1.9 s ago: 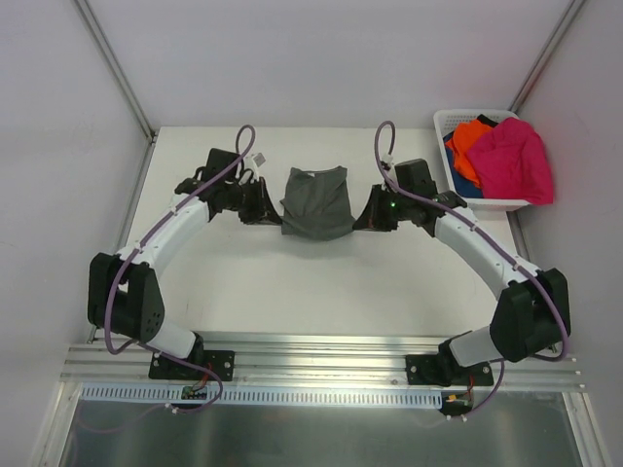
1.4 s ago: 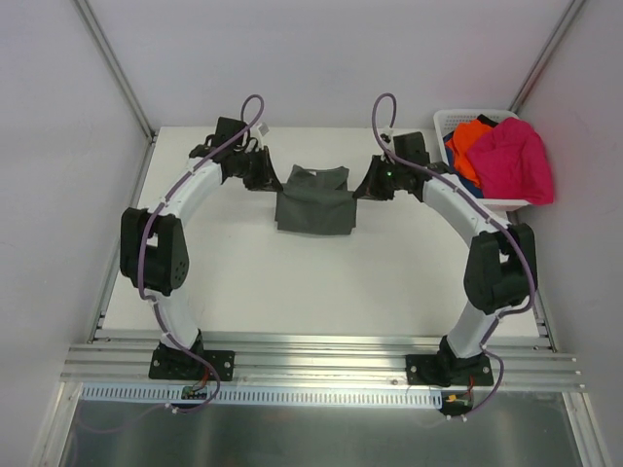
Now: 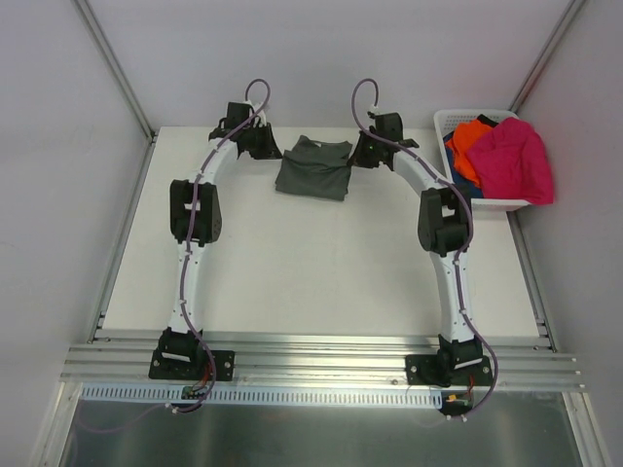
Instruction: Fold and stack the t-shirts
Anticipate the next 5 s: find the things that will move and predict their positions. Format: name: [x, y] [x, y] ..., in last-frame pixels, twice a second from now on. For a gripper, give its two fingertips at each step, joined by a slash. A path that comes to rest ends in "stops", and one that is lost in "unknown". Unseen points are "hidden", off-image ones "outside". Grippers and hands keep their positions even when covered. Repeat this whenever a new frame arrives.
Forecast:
dark grey t-shirt: [315, 170] [315, 170] [315, 170] [315, 170] [315, 170] [316, 170] [316, 169] [317, 168] [317, 183] [322, 215] [323, 219]
robot's left gripper: [279, 156]/[281, 155] [270, 151]/[277, 150] [273, 140]/[279, 139] [284, 153]/[288, 152] [286, 154]/[290, 153] [286, 157]/[290, 156] [287, 161]/[288, 161] [286, 144]/[286, 144] [286, 195]/[286, 195] [284, 208]/[285, 208] [288, 194]/[288, 194]
robot's right gripper: [349, 163]/[349, 163] [350, 162]/[350, 162] [349, 162]/[349, 162] [346, 163]/[346, 163] [346, 163]/[346, 163] [346, 163]/[346, 163] [345, 164]/[345, 164] [351, 164]/[351, 164] [354, 200]/[354, 200] [359, 207]/[359, 207] [366, 205]/[366, 205]

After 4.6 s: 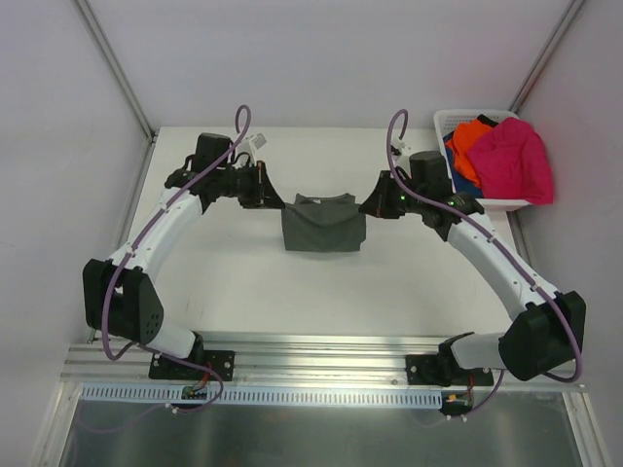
dark grey t-shirt: [323, 225] [323, 216] [322, 210] [321, 211] [321, 211] [321, 211] [321, 211] [321, 211] [321, 210] [320, 209] [307, 204]
robot's left gripper: [284, 204]/[285, 204] [290, 190]/[290, 190] [284, 175]/[285, 175] [278, 187]/[297, 178] [269, 169]/[291, 163] [266, 179]/[289, 172] [268, 187]/[290, 179] [280, 211]/[298, 194] [294, 206]/[303, 189] [302, 200]/[303, 199] [286, 192]/[287, 192]
robot's right gripper: [360, 209]/[360, 209] [366, 203]/[366, 203] [352, 174]/[352, 174] [344, 183]/[360, 187] [342, 163]/[363, 168] [323, 188]/[339, 192] [330, 176]/[345, 181] [333, 176]/[348, 182] stops

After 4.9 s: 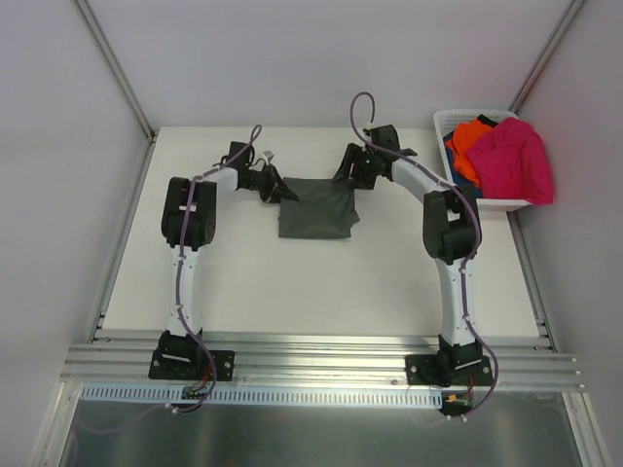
dark grey t-shirt: [317, 208] [277, 194] [248, 192] [228, 182] [202, 174] [185, 165] [182, 159] [181, 156] [179, 157] stops
robot's left gripper: [297, 198]/[297, 197] [257, 182]/[258, 182] [226, 185]/[227, 185] [204, 173]/[205, 172] [172, 160]/[173, 160] [163, 158]/[164, 158] [162, 145]/[164, 145] [164, 147]/[165, 147] [156, 148]/[157, 148] [149, 147]/[160, 147] [158, 139]/[187, 141]
robot's right gripper: [334, 180]/[349, 186] [337, 170]/[353, 177] [343, 175]/[359, 182] [346, 174]/[362, 180] [348, 172]/[365, 178] [346, 176]/[363, 181] [346, 180]/[364, 185] [343, 182]/[361, 186] stops

